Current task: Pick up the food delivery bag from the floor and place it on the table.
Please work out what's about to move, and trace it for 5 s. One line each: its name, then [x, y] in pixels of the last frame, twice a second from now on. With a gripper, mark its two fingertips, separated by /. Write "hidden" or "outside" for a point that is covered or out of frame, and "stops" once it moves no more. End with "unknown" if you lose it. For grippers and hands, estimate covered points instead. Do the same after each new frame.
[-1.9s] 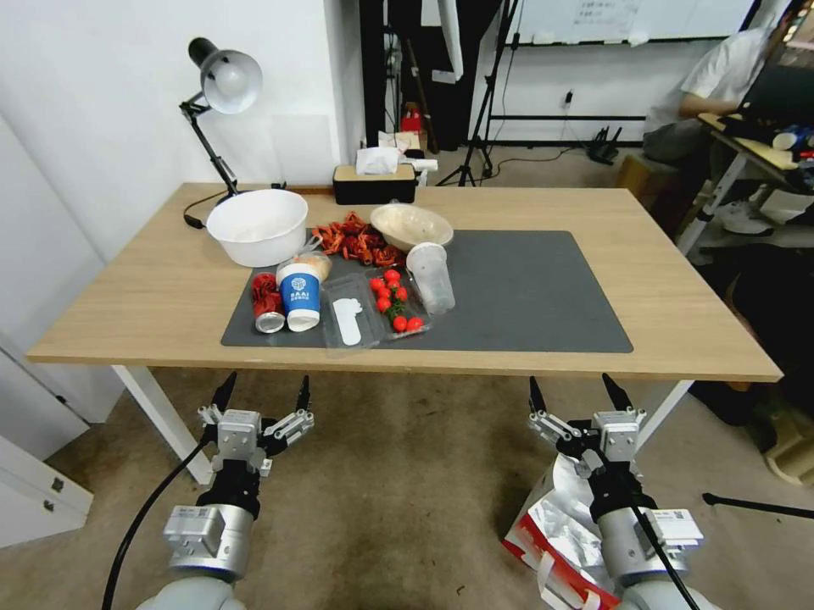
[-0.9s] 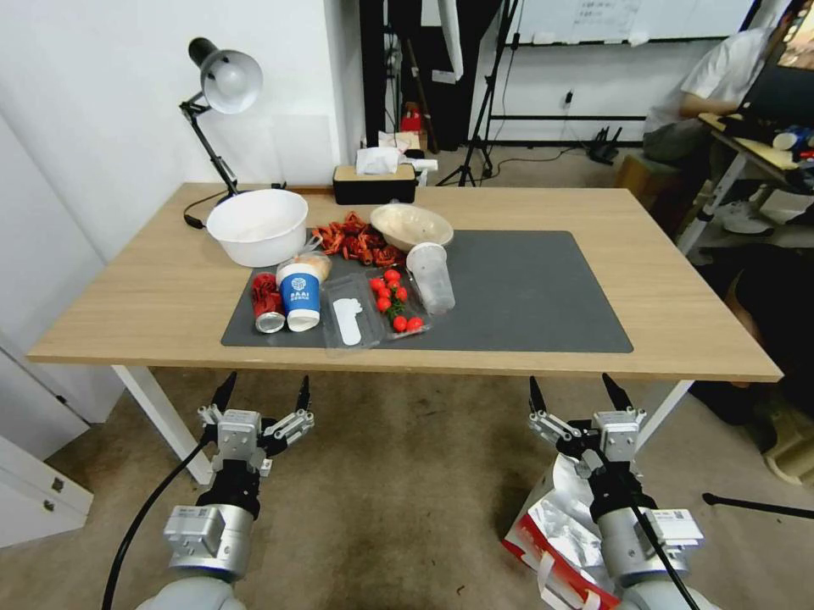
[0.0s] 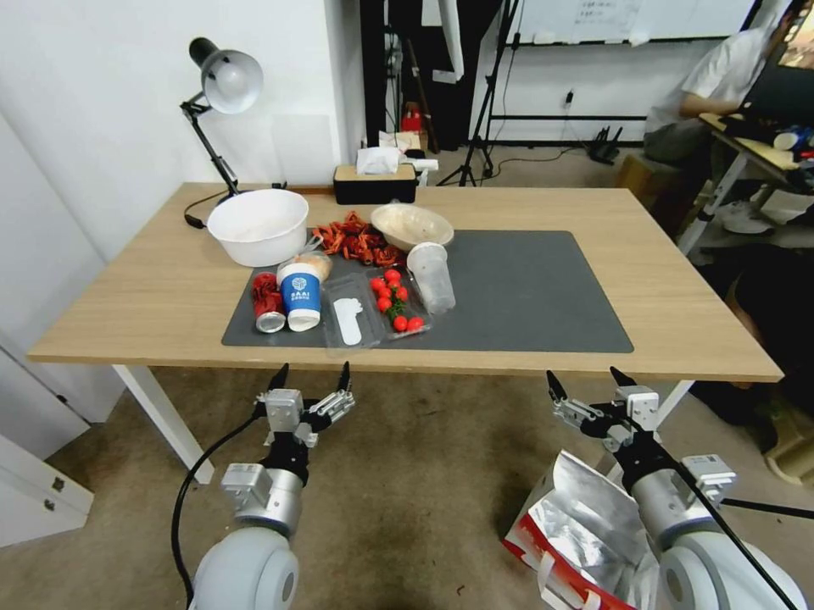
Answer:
red and white food delivery bag: [584, 544] [584, 544] [589, 542] [594, 540] [597, 538] [601, 536] [605, 533] [608, 530] [613, 527] [618, 523] [622, 520]
robot's right gripper: [611, 369]/[550, 372] [617, 376]/[555, 380] [615, 377]/[553, 381] [613, 379]/[551, 383] [610, 380]/[548, 385] [610, 384]/[548, 389] [611, 383]/[548, 389] [611, 383]/[549, 388] [615, 385]/[552, 390] stops

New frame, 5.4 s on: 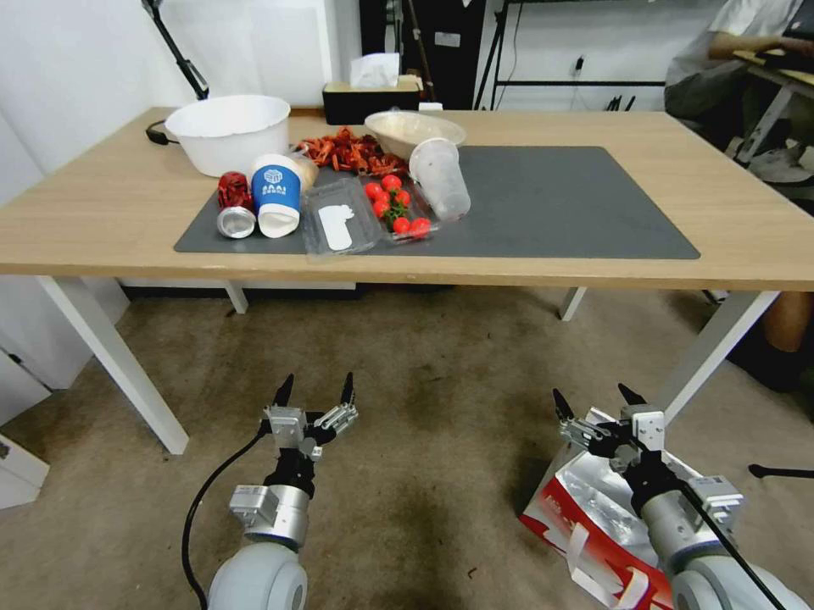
red and white food delivery bag: [626, 517] [632, 513] [637, 510] [642, 507] [647, 503] [653, 499] [657, 496] [661, 492] stops
robot's left gripper: [296, 375]/[352, 374] [297, 376]/[353, 375] [300, 375]/[356, 373] [299, 373]/[354, 372] [299, 373]/[354, 371] [299, 373]/[355, 371] [301, 373]/[357, 372] [301, 372]/[356, 371] [306, 363]/[362, 363] [301, 357]/[360, 354] [305, 354]/[362, 352]
robot's right gripper: [619, 386]/[556, 391] [621, 387]/[557, 392] [619, 388]/[556, 393] [617, 388]/[555, 393] [617, 389]/[555, 394] [616, 389]/[554, 395] [617, 390]/[555, 395] [617, 388]/[554, 394] [660, 377]/[592, 390] [753, 406]/[678, 422] [775, 420]/[703, 434]

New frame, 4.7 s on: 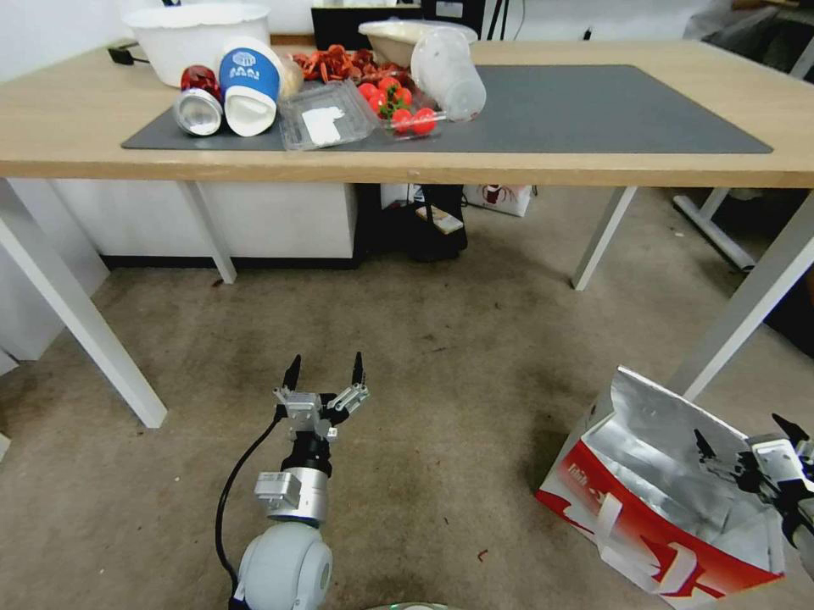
red and white food delivery bag: [663, 491] [663, 491] [663, 491] [662, 491] [653, 487] [636, 478] [559, 461] [493, 473] [483, 483] [486, 492] [489, 498]
robot's left gripper: [302, 356]/[360, 353] [306, 356]/[363, 354] [314, 358]/[371, 358] [312, 357]/[369, 356] [313, 354]/[370, 355] [305, 347]/[363, 350] [298, 343]/[355, 345] [288, 340]/[345, 342] [274, 334]/[329, 335] [256, 331]/[313, 329] [245, 329]/[304, 325]
robot's right gripper: [774, 417]/[698, 432] [776, 421]/[707, 435] [773, 436]/[707, 449] [756, 446]/[707, 458] [733, 451]/[720, 454] [702, 440]/[702, 440] [633, 411]/[633, 411] [571, 391]/[571, 392] [582, 352]/[582, 352] [558, 376]/[558, 377] [551, 387]/[551, 387]

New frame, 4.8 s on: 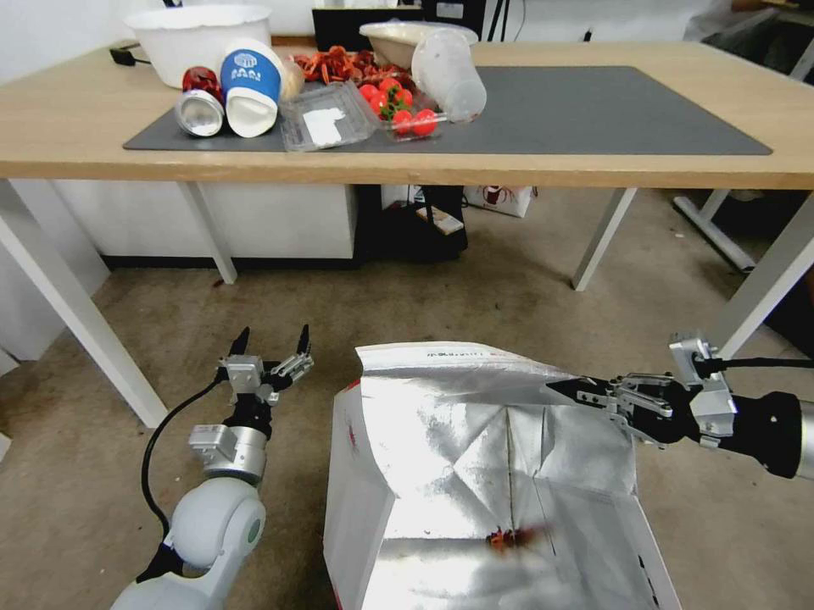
red and white food delivery bag: [487, 496] [492, 501] [497, 505] [504, 501] [512, 494] [513, 492] [516, 489] [518, 484] stops
robot's left gripper: [251, 328]/[307, 325] [244, 330]/[303, 327] [248, 332]/[307, 330] [240, 336]/[300, 334] [218, 347]/[281, 344] [208, 349]/[272, 346] [203, 349]/[269, 346] [203, 348]/[269, 346] [189, 352]/[257, 350] stops
robot's right gripper: [553, 384]/[552, 384] [552, 386]/[552, 386] [554, 386]/[554, 386] [559, 381]/[559, 381] [565, 371]/[565, 371] [567, 369]/[567, 369] [568, 366]/[568, 367] [571, 362]/[571, 363] [575, 356]/[575, 356] [572, 353]/[572, 354] [567, 357]/[567, 358]

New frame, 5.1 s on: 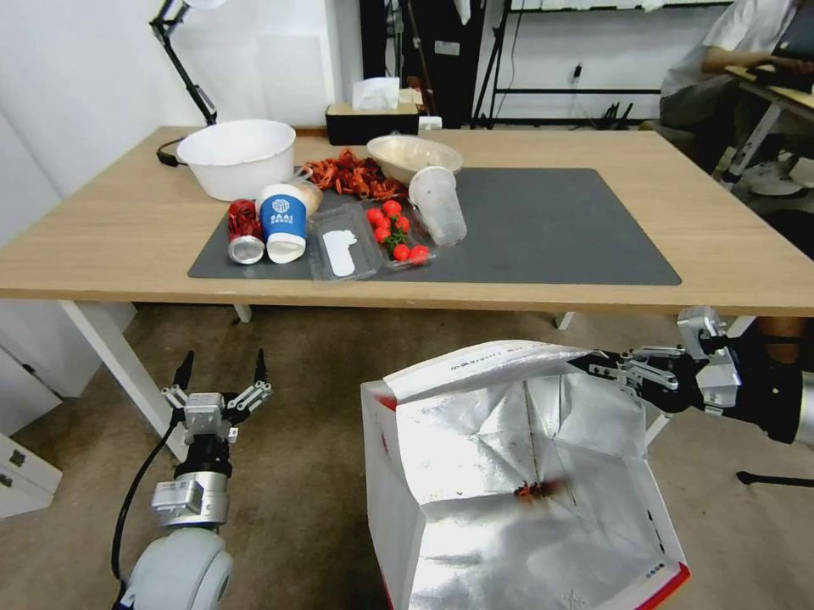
robot's right gripper: [567, 357]/[567, 358] [567, 358]/[567, 359] [565, 361]/[565, 361] [565, 362]/[565, 362] [562, 362]/[562, 362] [561, 366]/[561, 366] [562, 362]/[562, 362] [559, 361]/[559, 361] [559, 362]/[559, 362] [558, 361]/[558, 361] [563, 333]/[563, 333]

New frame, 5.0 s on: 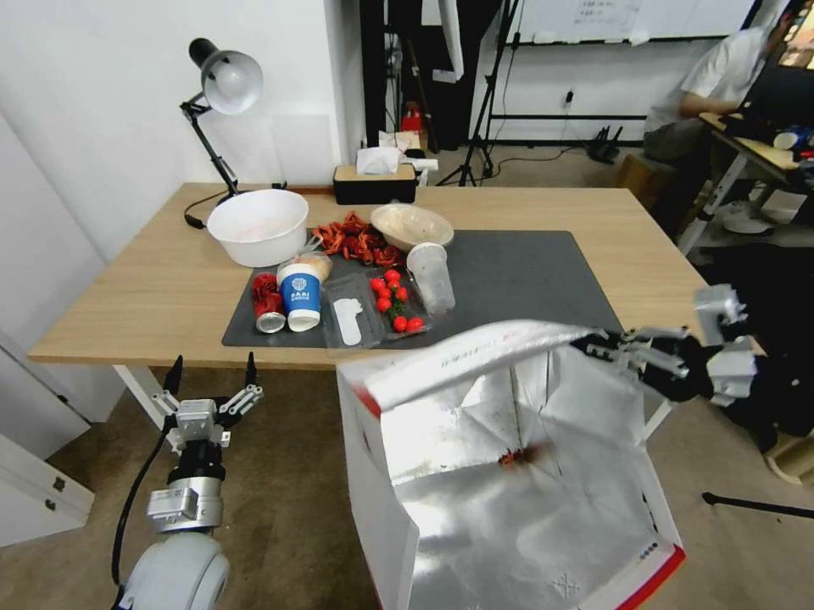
red and white food delivery bag: [507, 469] [539, 353] [590, 308] [607, 267] [580, 248] [593, 229] [578, 229] [564, 230] [556, 230] stops
robot's left gripper: [183, 356]/[252, 352] [178, 357]/[247, 353] [185, 356]/[253, 353] [207, 333]/[272, 334] [206, 326]/[271, 328] [205, 329]/[268, 330] [207, 328]/[270, 328] [203, 328]/[267, 328] [197, 326]/[262, 324] [196, 326]/[262, 322] [206, 330]/[273, 328]
robot's right gripper: [563, 333]/[563, 333] [649, 246]/[649, 246] [709, 235]/[709, 234] [724, 231]/[724, 231] [700, 233]/[700, 233] [709, 235]/[696, 229] [732, 236]/[698, 222] [752, 234]/[714, 220] [783, 232]/[734, 225] [789, 243]/[722, 243] [760, 281]/[678, 282]

